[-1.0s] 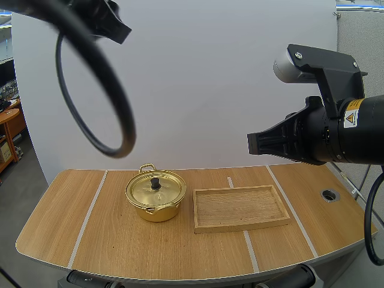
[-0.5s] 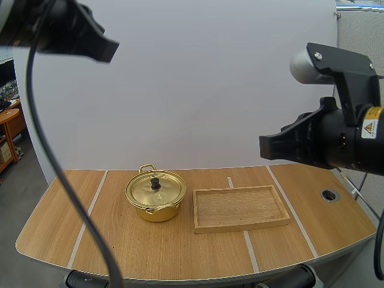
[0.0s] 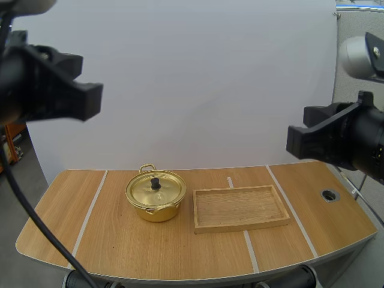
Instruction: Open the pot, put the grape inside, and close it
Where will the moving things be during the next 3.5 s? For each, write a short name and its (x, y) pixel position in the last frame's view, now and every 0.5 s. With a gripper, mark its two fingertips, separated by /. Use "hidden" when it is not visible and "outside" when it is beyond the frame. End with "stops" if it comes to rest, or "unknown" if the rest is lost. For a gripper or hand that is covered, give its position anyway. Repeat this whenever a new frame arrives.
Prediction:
left gripper: (95, 100)/(77, 65) (88, 160)/(62, 91) (122, 160)/(86, 107) (138, 197)/(102, 154) (143, 218)/(109, 180) (147, 234)/(115, 200) (148, 239)/(118, 205) (148, 239)/(118, 205)
right gripper: (291, 141)/(307, 117) (284, 124)/(308, 104) (250, 164)/(281, 139) (237, 194)/(269, 169) (232, 223)/(262, 197) (229, 240)/(258, 213) stops

